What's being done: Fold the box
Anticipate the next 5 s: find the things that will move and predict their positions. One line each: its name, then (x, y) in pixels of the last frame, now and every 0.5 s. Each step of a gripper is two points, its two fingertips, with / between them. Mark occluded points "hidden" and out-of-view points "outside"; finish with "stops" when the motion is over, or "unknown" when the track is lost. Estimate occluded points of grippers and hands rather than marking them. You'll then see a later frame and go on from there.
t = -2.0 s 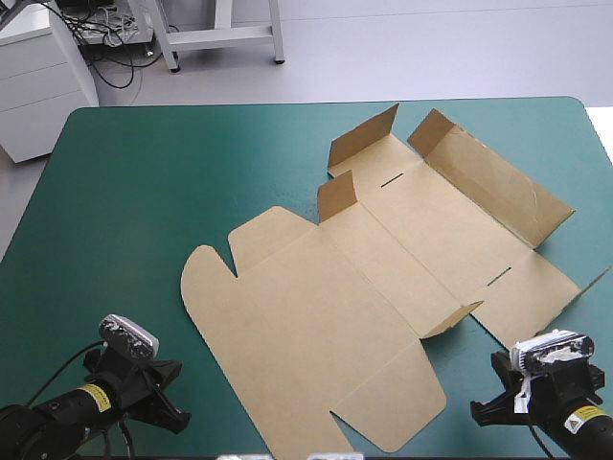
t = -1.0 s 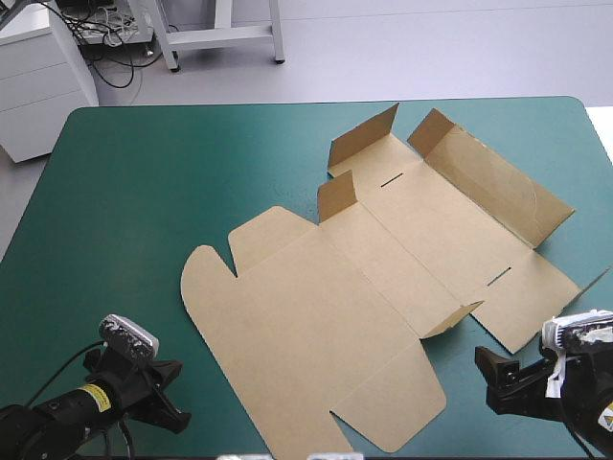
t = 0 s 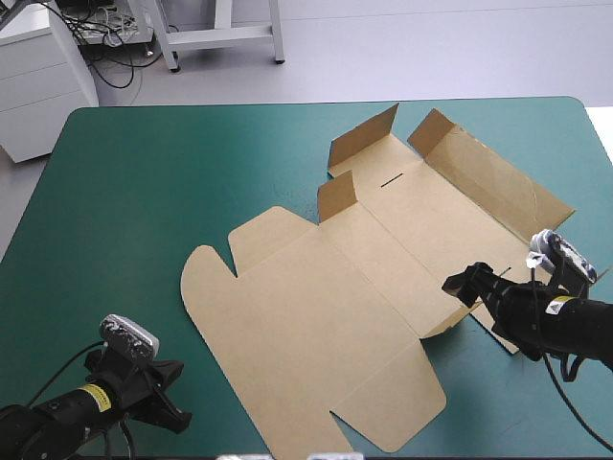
brown cardboard box: (379, 280) (379, 280) (379, 280) (374, 280) (370, 281) (366, 279) (386, 275) (388, 274) (369, 270) (354, 272) (349, 286)
left gripper: (179, 362)/(183, 366) (179, 362)/(183, 366) (179, 362)/(183, 366) (179, 362)/(183, 366) (179, 362)/(183, 366) (179, 362)/(183, 366) (174, 357)/(178, 361) (164, 352)/(168, 356) (155, 352)/(159, 356) (148, 352)/(152, 356) (150, 350)/(154, 353)
right gripper: (443, 288)/(447, 283) (448, 285)/(482, 317) (441, 287)/(486, 331) (446, 295)/(475, 324) (450, 304)/(464, 316) (456, 296)/(461, 299) (473, 245)/(476, 244) (456, 218)/(456, 214) (410, 192)/(408, 187) (368, 178)/(365, 173) (345, 193)/(345, 188)

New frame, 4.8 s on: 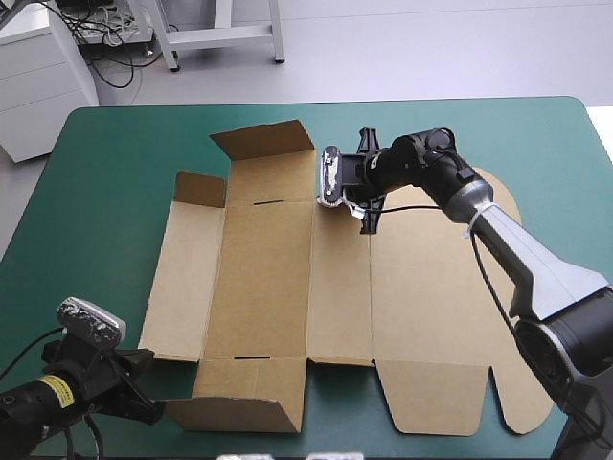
brown cardboard box: (349, 285) (349, 290) (348, 293) (348, 296) stops
left gripper: (149, 351)/(153, 355) (151, 347)/(155, 351) (152, 343)/(155, 347) (152, 339)/(156, 343) (153, 333)/(157, 336) (156, 314)/(160, 318) (159, 296)/(162, 301) (166, 276)/(172, 283) (173, 256)/(189, 273) (147, 248)/(162, 275) (132, 255)/(145, 266)
right gripper: (346, 192)/(346, 187) (343, 197)/(343, 192) (376, 202)/(384, 185) (409, 206)/(425, 179) (440, 222)/(462, 184) (459, 281)/(480, 237) (478, 340)/(498, 289) (492, 385)/(512, 331) (489, 386)/(508, 336) stops

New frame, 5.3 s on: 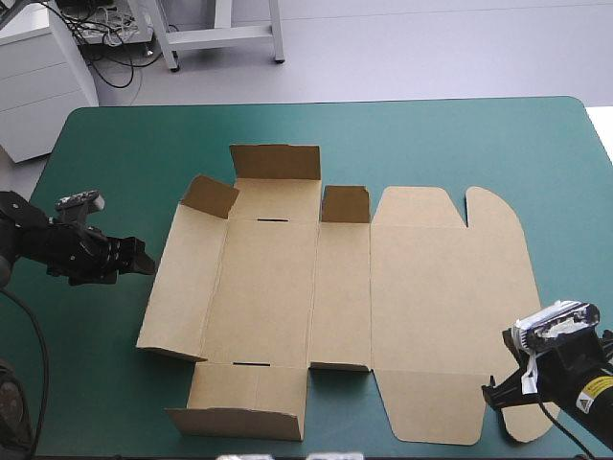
brown cardboard box: (348, 298) (348, 298) (349, 298) (350, 298) (350, 295) (346, 280) (364, 268) (362, 285) (353, 301) (349, 310) (344, 320)
left gripper: (137, 265)/(154, 268) (155, 298)/(175, 292) (167, 304)/(183, 299) (177, 306)/(189, 304) (186, 299)/(193, 298) (184, 261)/(192, 259) (209, 207)/(216, 209) (249, 189)/(254, 192) (269, 194)/(272, 199) (276, 205)/(279, 210) (283, 215)/(285, 221)

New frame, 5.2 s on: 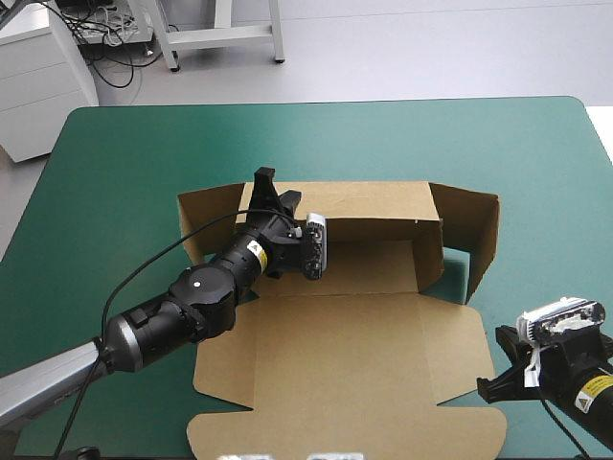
right gripper: (483, 380)/(499, 329) (489, 318)/(501, 272) (495, 256)/(503, 215) (486, 195)/(490, 158) (460, 166)/(464, 133) (452, 178)/(457, 154) (451, 205)/(452, 182) (454, 234)/(451, 205) (436, 248)/(435, 238) (417, 253)/(417, 247) (400, 257)/(398, 251)

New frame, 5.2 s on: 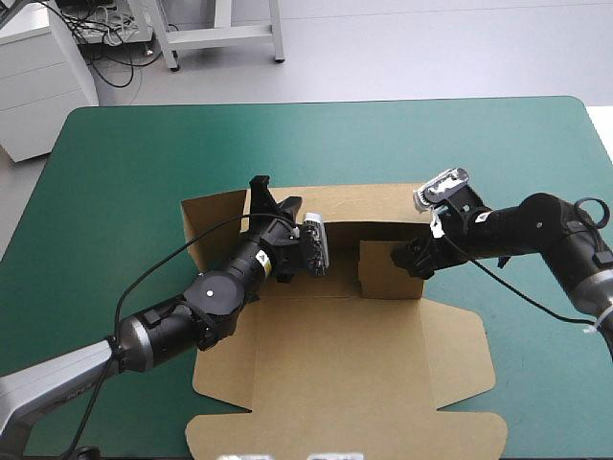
brown cardboard box: (341, 325) (340, 324) (337, 323) (353, 325) (355, 325) (358, 326) (360, 326) (362, 325) (373, 317) (372, 316) (369, 307)
left gripper: (288, 222)/(290, 229) (287, 223)/(289, 230) (286, 221)/(289, 230) (303, 193)/(312, 259) (270, 185)/(291, 245) (238, 177)/(269, 232) (195, 168)/(233, 217) (125, 162)/(156, 201) (112, 200)/(141, 236) stops
right gripper: (394, 259)/(392, 252) (409, 245)/(406, 237) (414, 236)/(416, 230) (416, 232)/(420, 228) (417, 232)/(422, 228) (418, 232)/(423, 228) (420, 232)/(424, 228) (420, 231)/(425, 228) (430, 223)/(436, 220) (425, 214)/(431, 211) (416, 185)/(422, 182)

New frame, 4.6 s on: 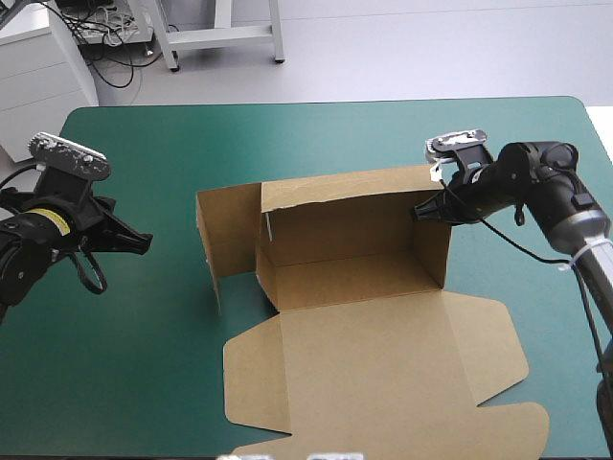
brown cardboard box: (372, 316) (369, 306) (368, 300) (365, 294) (366, 295) (366, 295) (366, 295) (383, 288) (418, 232) (435, 221) (438, 233)
left gripper: (111, 201)/(140, 239) (115, 200)/(143, 237) (116, 197)/(144, 236) (117, 195)/(144, 235) (117, 197)/(144, 236) (116, 201)/(144, 240) (116, 206)/(144, 244) (119, 209)/(146, 246) (125, 214)/(151, 248) (159, 215)/(179, 241) (194, 204)/(202, 216)
right gripper: (424, 213)/(430, 210) (416, 187)/(422, 184) (411, 198)/(419, 196) (404, 186)/(414, 183) (408, 161)/(412, 157) (409, 177)/(415, 174) (411, 193)/(418, 190) (423, 182)/(430, 179) (480, 123)/(486, 118) (522, 108)/(528, 102) (521, 116)/(527, 111)

